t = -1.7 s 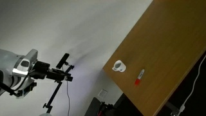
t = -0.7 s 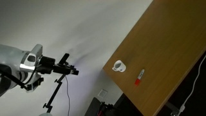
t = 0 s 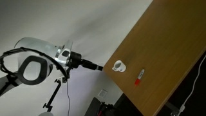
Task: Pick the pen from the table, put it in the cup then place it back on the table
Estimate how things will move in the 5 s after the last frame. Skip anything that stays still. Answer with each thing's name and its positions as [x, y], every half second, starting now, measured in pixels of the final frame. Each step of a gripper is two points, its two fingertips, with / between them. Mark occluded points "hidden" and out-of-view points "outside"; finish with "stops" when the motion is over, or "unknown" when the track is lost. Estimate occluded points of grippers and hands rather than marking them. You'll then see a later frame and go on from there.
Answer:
marker pen with red cap: [140, 77] [140, 77] [140, 77] [140, 77] [140, 77] [140, 77] [140, 77] [140, 77] [140, 77] [137, 75] [131, 69]
gripper: [102, 68]/[96, 66] [117, 71]/[110, 68] [126, 75]/[118, 70] [126, 76]/[118, 71] [131, 79]/[123, 74] [140, 77]/[131, 73] [144, 78]/[134, 74] [143, 77]/[138, 75] [142, 77]/[140, 76] [140, 75]/[138, 75] [133, 69]/[131, 68]

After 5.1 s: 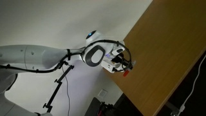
marker pen with red cap: [130, 69] [126, 64] [123, 60] [119, 55] [114, 54] [108, 56] [104, 53] [100, 50] [101, 50] [102, 54] [103, 56]
gripper: [132, 68]/[130, 67] [127, 63]/[125, 63] [126, 61]/[124, 61] [121, 55]/[119, 55] [116, 54]/[114, 54] [110, 56]/[108, 57] [109, 56]/[107, 56] [104, 50]/[102, 51] [103, 50]/[102, 51] [103, 53]/[102, 54] [104, 54]/[103, 56]

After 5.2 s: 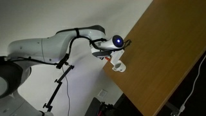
marker pen with red cap: [104, 56] [106, 59] [109, 63] hidden hidden hidden hidden hidden [116, 65] stops
gripper: [104, 55]/[103, 56] [105, 57]/[104, 59] [107, 60]/[106, 62] [108, 60]/[107, 62] [110, 59]/[109, 61] [112, 61]/[110, 63] [114, 58]/[109, 65] [111, 57]/[106, 65] [109, 56]/[105, 64] [109, 57]/[104, 64] [111, 58]/[107, 66]

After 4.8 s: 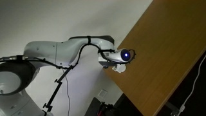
marker pen with red cap: [116, 65] [116, 65] [116, 65] [116, 65] [116, 65] [116, 65] [116, 64] [114, 63] [111, 61] [108, 60] hidden
gripper: [109, 58]/[105, 65] [114, 59]/[109, 66] [115, 58]/[110, 65] [116, 59]/[111, 66] [115, 62]/[113, 66] [115, 62]/[113, 64] [115, 62]/[114, 64] [114, 60]/[113, 62] [110, 58]/[109, 60] [108, 57]/[107, 59] [111, 59]/[109, 61]

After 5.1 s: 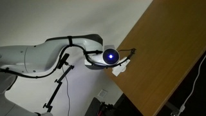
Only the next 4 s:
marker pen with red cap: hidden hidden [129, 72] [130, 73] [136, 73] [139, 72] [140, 72] stops
gripper: [111, 60]/[110, 62] [120, 63]/[118, 64] [128, 66]/[126, 67] [131, 68]/[128, 69] [136, 67]/[133, 68] [139, 65]/[137, 66] [143, 66]/[138, 68] [145, 61]/[134, 66] [135, 56]/[125, 62]

